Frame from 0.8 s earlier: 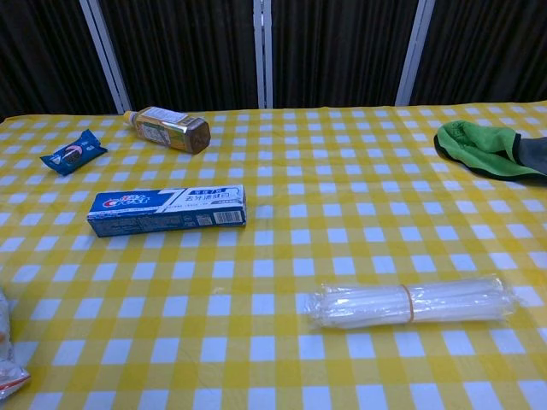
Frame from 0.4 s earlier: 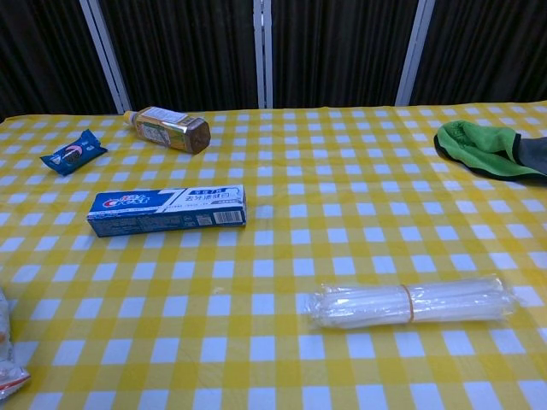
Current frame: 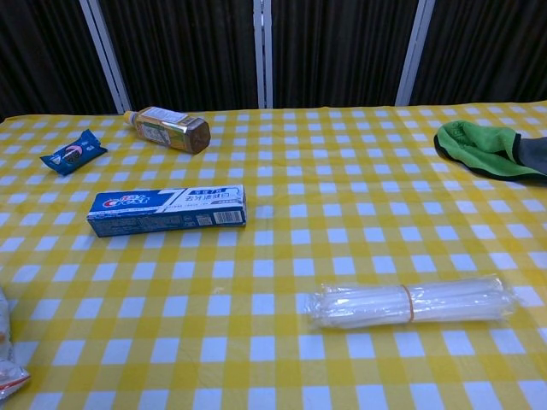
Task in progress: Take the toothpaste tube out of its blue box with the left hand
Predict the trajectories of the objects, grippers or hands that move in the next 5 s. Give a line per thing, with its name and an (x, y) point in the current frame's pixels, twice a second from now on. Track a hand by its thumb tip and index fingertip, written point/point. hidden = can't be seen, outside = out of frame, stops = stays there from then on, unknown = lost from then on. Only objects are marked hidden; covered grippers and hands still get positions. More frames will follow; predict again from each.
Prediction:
blue toothpaste box: (168, 210) (168, 210) (168, 210) (168, 210) (168, 210) (170, 194) (151, 148) (139, 99) (131, 57) (115, 25) (132, 71)
toothpaste tube with white cap: hidden hidden hidden hidden hidden hidden hidden hidden (222, 152) (215, 173) (197, 197)
left robot hand: outside outside (29, 186)/(70, 121) (87, 223)/(126, 163) (117, 237)/(148, 186) (131, 218)/(148, 175) (109, 166)/(133, 122) (84, 104)/(120, 60) (67, 35)/(105, 10) outside outside

